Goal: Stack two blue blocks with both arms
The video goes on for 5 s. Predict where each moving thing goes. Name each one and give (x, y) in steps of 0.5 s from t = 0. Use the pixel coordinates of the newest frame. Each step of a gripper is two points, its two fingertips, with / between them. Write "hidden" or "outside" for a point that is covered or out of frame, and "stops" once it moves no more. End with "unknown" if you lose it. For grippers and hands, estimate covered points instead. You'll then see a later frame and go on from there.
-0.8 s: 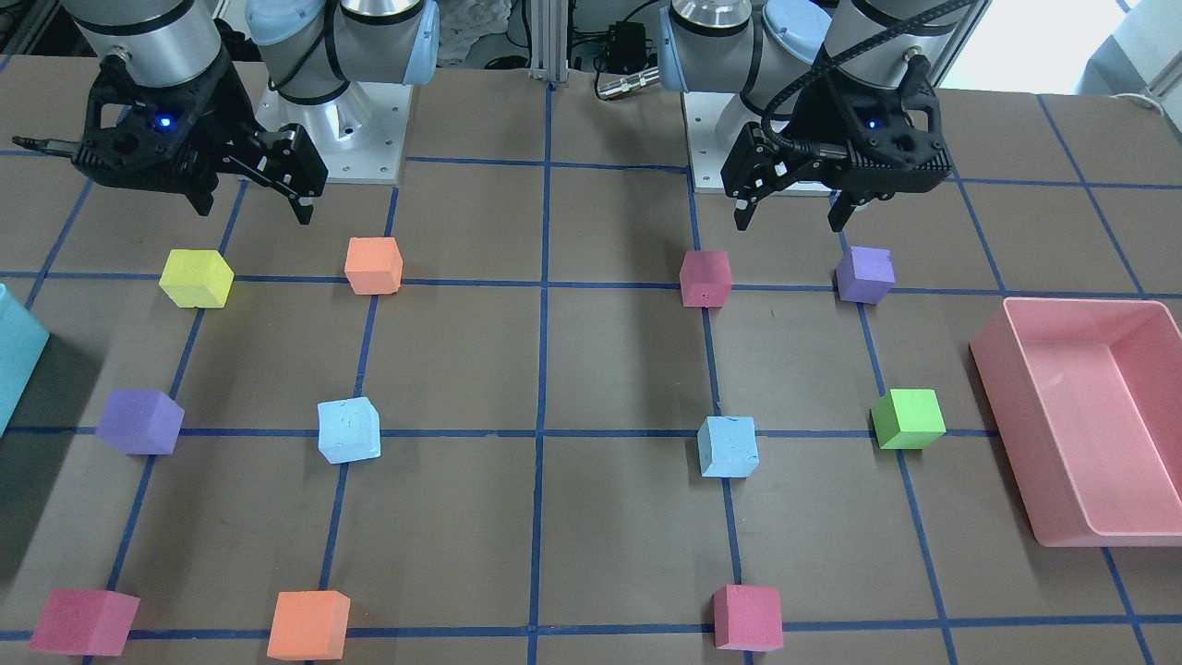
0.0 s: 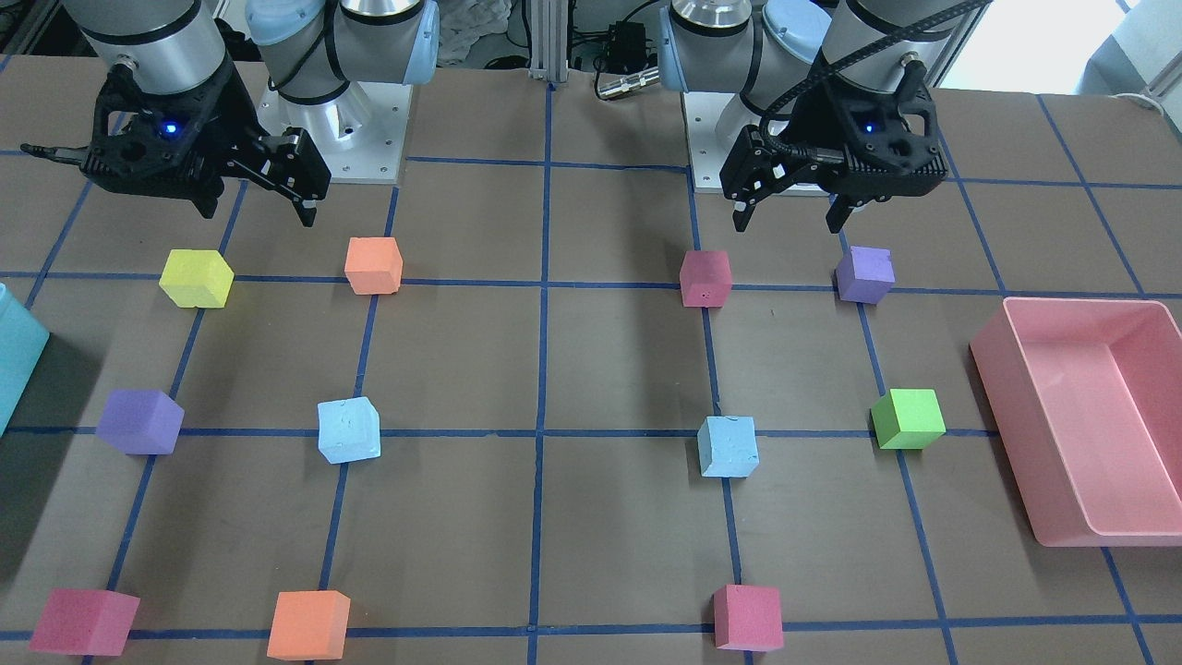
light blue block: (347, 429) (347, 429) (347, 429) (347, 429) (347, 429) (347, 429) (385, 412) (452, 383) (518, 353) (535, 345) (542, 340)
robot's left gripper: (826, 229)/(741, 227) (825, 231)/(741, 229) (823, 234)/(739, 232) (819, 278)/(736, 277) (797, 375)/(719, 376) (779, 433)/(705, 434) (769, 446)/(698, 447) (759, 435)/(692, 436) stops
robot's right gripper: (309, 221)/(217, 213) (318, 252)/(229, 245) (331, 342)/(247, 342) (351, 398)/(272, 412) (368, 428)/(295, 443) (376, 428)/(306, 442) (371, 427)/(331, 434) (466, 387)/(426, 386) (542, 351)/(506, 349) (546, 339)/(511, 337) (555, 335)/(520, 333)

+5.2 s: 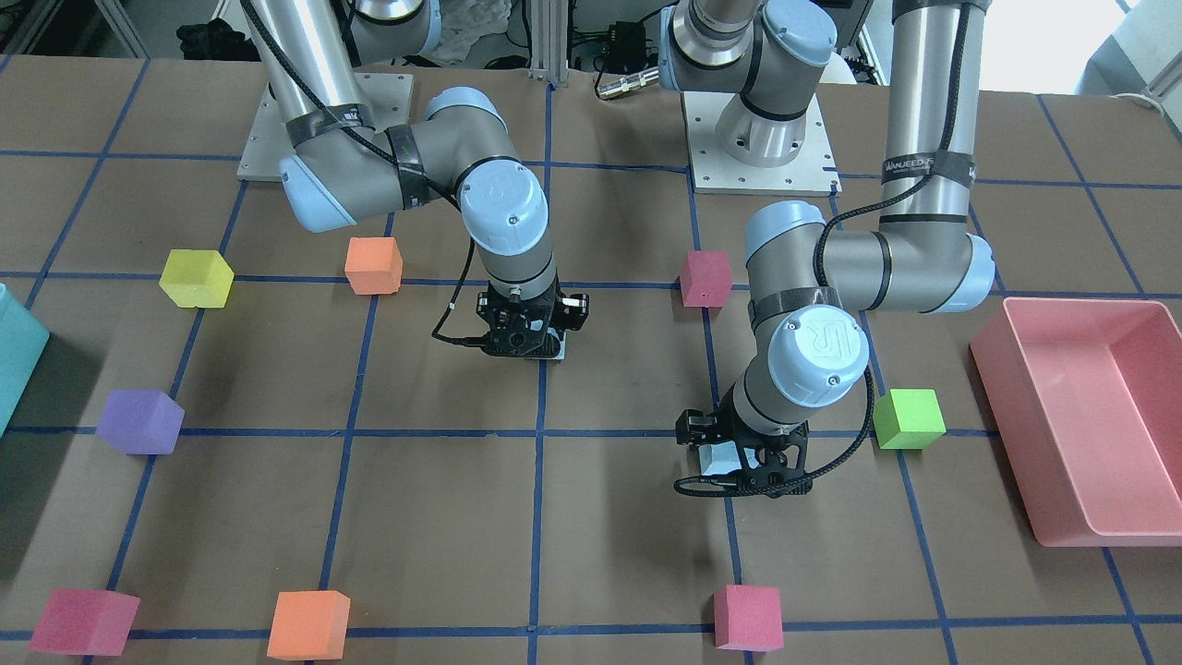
light blue block: (728, 445) (706, 435) (684, 425) (662, 415) (587, 374) (549, 316) stops
robot's left gripper: (754, 442)/(690, 442) (748, 445)/(709, 445) (739, 441)/(701, 440) (682, 407)/(641, 407) (569, 340)/(529, 340) (555, 309)/(517, 308) (562, 310)/(524, 310) (563, 316)/(527, 316) (570, 316)/(514, 315) (625, 323)/(548, 317) (799, 324)/(710, 318)
robot's right gripper: (559, 333)/(524, 332) (569, 337)/(517, 336) (565, 345)/(499, 343) (470, 332)/(392, 329) (373, 284)/(287, 279) (322, 237)/(232, 233) (323, 205)/(231, 200) stops

